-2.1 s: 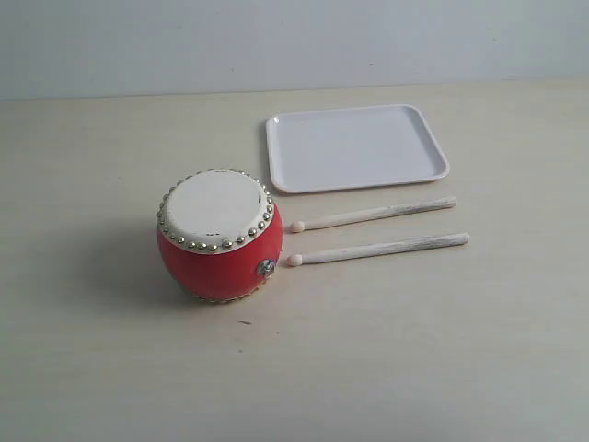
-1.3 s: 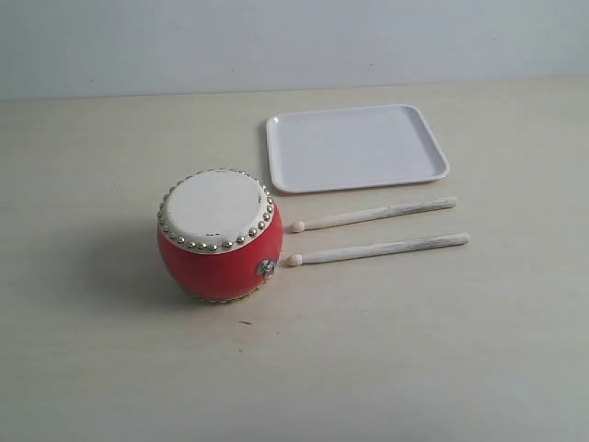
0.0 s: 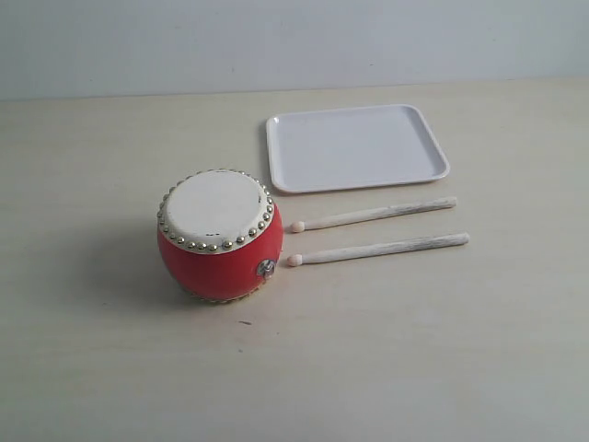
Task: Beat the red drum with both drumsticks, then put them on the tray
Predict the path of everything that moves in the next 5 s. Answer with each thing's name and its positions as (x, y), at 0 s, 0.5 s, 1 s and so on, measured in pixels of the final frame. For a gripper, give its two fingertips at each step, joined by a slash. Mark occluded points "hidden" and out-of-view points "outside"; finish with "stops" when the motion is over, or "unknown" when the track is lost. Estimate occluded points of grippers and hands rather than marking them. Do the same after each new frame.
robot's right gripper: outside outside (563, 119)/(563, 119) (476, 174)/(476, 174) (418, 100)/(419, 100) (482, 221)/(482, 221) (452, 250)/(448, 230) (449, 253)/(437, 219) (444, 257)/(432, 224) (438, 266)/(427, 234) (435, 261)/(428, 239)

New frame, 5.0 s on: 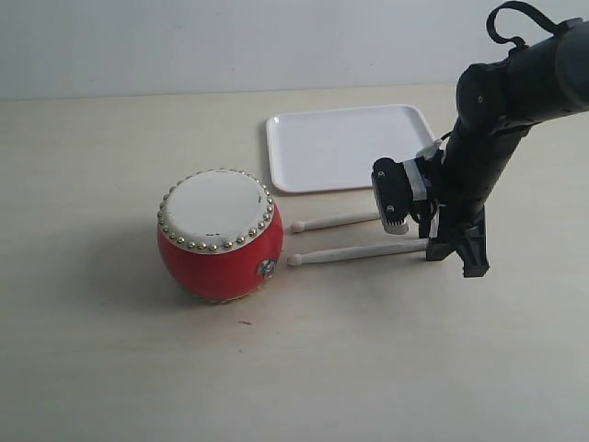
white wooden drumstick: (378, 250) (379, 250) (386, 233) (393, 216) (381, 195) (356, 173) (332, 150) (308, 130) (283, 111) stops
robot's right gripper: (435, 261)/(428, 239) (434, 257)/(430, 245) (435, 243)/(431, 230) (460, 238)/(456, 224) (472, 204)/(475, 190) (410, 222)/(419, 214) (377, 208)/(387, 203) (316, 165)/(325, 163) (313, 177)/(322, 176) stops

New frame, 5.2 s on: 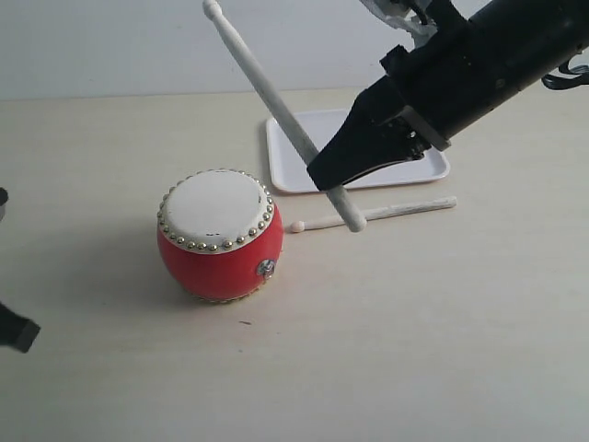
white wooden drumstick: (283, 115) (256, 119) (214, 132) (177, 144) (164, 156) (167, 153) (168, 150) (162, 157) (96, 196) (7, 241) hidden
robot's left gripper: outside (191, 198)/(191, 197) (191, 179)/(214, 116) (195, 184)/(217, 123) (198, 188)/(219, 127) (203, 183)/(216, 147) (203, 182)/(213, 158) (204, 180)/(211, 165) (128, 250)/(138, 243) outside outside
robot's right gripper: (313, 181)/(322, 180) (290, 195)/(299, 199) (223, 225)/(236, 230) (181, 209)/(197, 217) (159, 223)/(177, 230) (159, 221)/(177, 229) (158, 221)/(176, 229) (153, 220)/(183, 232) (258, 170)/(315, 162) (397, 145)/(435, 126) (440, 209)/(455, 180)

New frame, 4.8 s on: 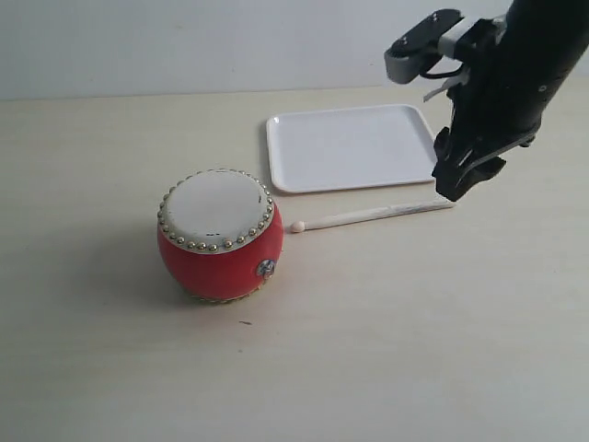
white wooden drumstick: hidden hidden hidden (2, 133) (2, 133) (2, 133) (2, 133) (2, 133) (2, 133) (2, 133) (19, 171)
white wooden drumstick: (374, 214) (374, 214) (374, 214) (374, 214) (374, 214) (372, 208) (371, 201) (371, 206) (371, 201) (378, 132) (394, 159)
robot's right gripper: (445, 197)/(469, 168) (439, 213)/(437, 183) (417, 208)/(414, 185) (423, 223)/(414, 192) (442, 226)/(432, 197) (429, 225)/(419, 196) (424, 220)/(416, 192) (419, 224)/(415, 209) (419, 224)/(417, 214) (434, 160)/(433, 148) (431, 94)/(440, 86)

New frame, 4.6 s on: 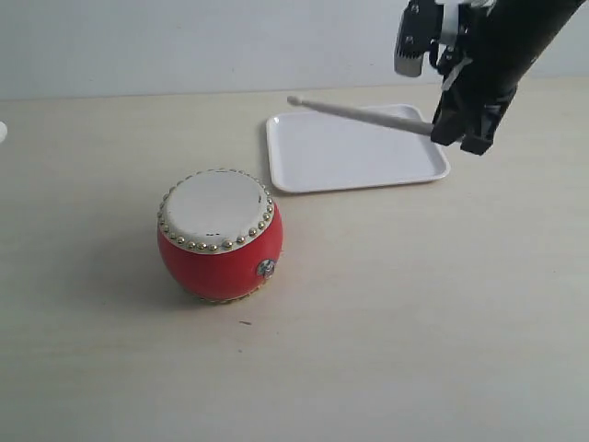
white wooden drumstick: (2, 133) (23, 180) (44, 228) (64, 276) (65, 261) (66, 247) (69, 233) (71, 218) (78, 255) (90, 287) (93, 279)
white wooden drumstick: (379, 119) (398, 169) (417, 219) (435, 269) (391, 266) (347, 264) (314, 265) (317, 266) (308, 217) (290, 185) (294, 156)
robot's left gripper: outside outside outside (32, 336)/(46, 343) (48, 330)/(62, 337) (50, 327)/(64, 334) (43, 259)/(57, 265) (52, 273)/(67, 277) (49, 267)/(64, 271) (89, 329)/(103, 333) (93, 348)/(108, 352)
robot's right gripper: (439, 141)/(441, 129) (414, 91)/(424, 85) (455, 129)/(469, 127) (454, 318)/(468, 317) (355, 351)/(370, 348) (328, 320)/(343, 315) (332, 305)/(347, 300) (335, 306)/(351, 301) (341, 348)/(357, 343) (312, 294)/(328, 291) (290, 183)/(308, 181)

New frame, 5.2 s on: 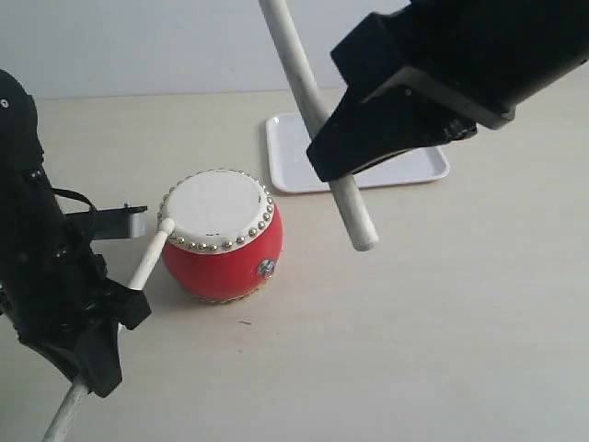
white wooden drumstick: (105, 337) (85, 203) (96, 320) (116, 282) (80, 218) (116, 310) (115, 250) (58, 184) (23, 207) (2, 221) hidden
white wooden drumstick: (313, 103) (320, 303) (303, 168) (314, 195) (321, 297) (334, 179) (315, 268) (314, 302) (318, 266) (363, 186) (419, 89)
robot's left gripper: (98, 387)/(113, 390) (92, 257)/(107, 260) (94, 363)/(109, 366) (125, 323)/(140, 325) (77, 257)/(92, 261) (122, 387)/(137, 389) (130, 315)/(144, 317) (77, 245)/(92, 249) (69, 229)/(83, 233) outside outside
robot's right gripper: (316, 167)/(333, 164) (335, 353)/(350, 348) (314, 250)/(331, 247) (323, 300)/(339, 296) (324, 371)/(339, 366) (346, 247)/(362, 241) (316, 317)/(332, 312) (320, 362)/(335, 358) (323, 387)/(338, 382) (374, 277)/(390, 273) (440, 140)/(454, 135)

